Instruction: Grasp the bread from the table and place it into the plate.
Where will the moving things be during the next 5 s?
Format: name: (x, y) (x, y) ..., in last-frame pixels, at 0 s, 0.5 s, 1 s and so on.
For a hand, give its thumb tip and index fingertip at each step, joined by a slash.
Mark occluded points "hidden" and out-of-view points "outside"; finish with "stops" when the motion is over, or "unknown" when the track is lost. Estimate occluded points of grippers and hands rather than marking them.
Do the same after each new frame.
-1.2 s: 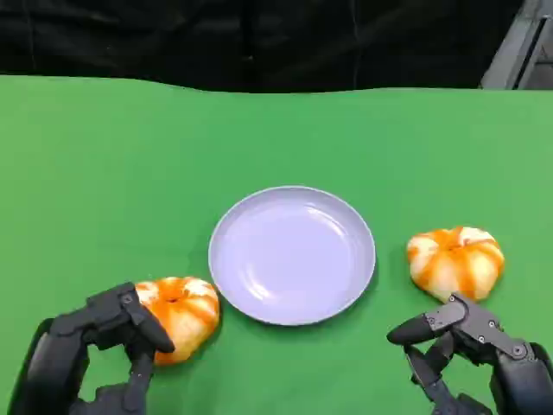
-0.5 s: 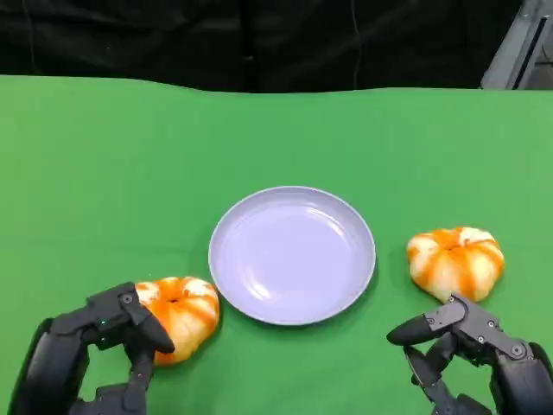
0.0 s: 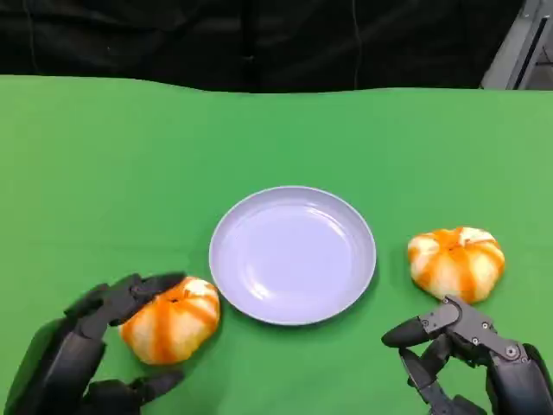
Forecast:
orange striped bread bun: (170, 319) (170, 319) (170, 317) (171, 301) (197, 269) (237, 261) (276, 278) stops
left robot hand: (183, 374)/(185, 276) (188, 386)/(191, 260) (177, 361)/(210, 282) (177, 336)/(207, 288) (203, 306)/(232, 264) (231, 297)/(274, 245) (259, 310)/(320, 241) (233, 311)/(276, 247) (207, 312)/(233, 253) (171, 324)/(192, 294) (137, 339)/(159, 345)
right robot hand: (402, 349)/(382, 340) (394, 350)/(374, 341) (391, 350)/(372, 342) (390, 351)/(370, 342) (388, 351)/(368, 342) (383, 353)/(362, 344) (377, 356)/(354, 348) (378, 357)/(356, 347) (380, 357)/(358, 347) (389, 354)/(368, 344) (402, 351)/(380, 342)

